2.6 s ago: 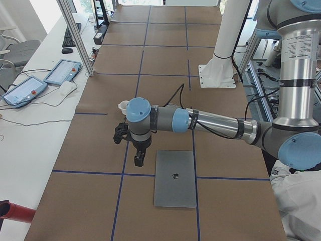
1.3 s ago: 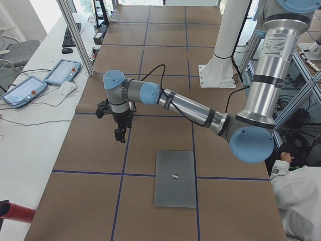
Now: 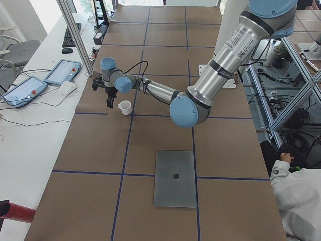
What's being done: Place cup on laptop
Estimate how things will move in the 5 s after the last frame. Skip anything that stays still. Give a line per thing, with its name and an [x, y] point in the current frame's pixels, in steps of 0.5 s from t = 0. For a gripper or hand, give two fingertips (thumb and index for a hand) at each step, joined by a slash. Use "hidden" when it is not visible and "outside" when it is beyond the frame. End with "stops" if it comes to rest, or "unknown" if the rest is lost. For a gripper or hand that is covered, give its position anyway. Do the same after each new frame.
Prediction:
white cup: [125, 107] [125, 107] [126, 108] [128, 112] [130, 116] [142, 130] [167, 160] [172, 168] [175, 174] stops
robot's left gripper: [112, 108]/[115, 99] [110, 112]/[115, 103] [117, 113]/[120, 105] [120, 111]/[121, 109] [117, 111]/[117, 110] [133, 133]/[134, 130] [157, 162]/[157, 160] [165, 176]/[165, 173] [165, 177]/[166, 175] [165, 176]/[165, 173] [163, 173]/[165, 159]

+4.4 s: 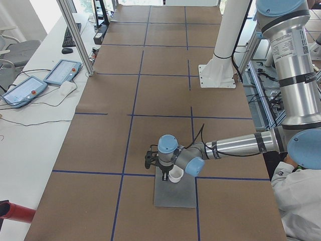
human hand on the left: [294, 160]/[290, 156] [294, 159]/[290, 155] [294, 158]/[290, 153] [294, 157]/[290, 152] stops
human hand on the right: outside outside outside [296, 155]/[294, 158] [296, 156]/[294, 158] [295, 155]/[293, 158] [295, 156]/[293, 159] [296, 156]/[293, 159] [297, 157]/[293, 160] [296, 158]/[293, 162] [297, 161]/[295, 164]
robot's left gripper: [165, 176]/[165, 174] [164, 174]/[166, 162] [157, 168]/[161, 151] [157, 170]/[161, 152] [161, 176]/[165, 157] [162, 177]/[165, 159] [163, 176]/[166, 158] [163, 176]/[165, 157] [158, 172]/[162, 154] [157, 171]/[161, 152] [158, 167]/[161, 149]

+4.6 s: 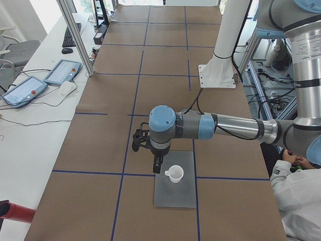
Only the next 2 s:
robot's left gripper: [157, 170]/[161, 152] [158, 166]/[161, 148] [158, 166]/[161, 148] [158, 161]/[161, 143] [158, 161]/[161, 143]

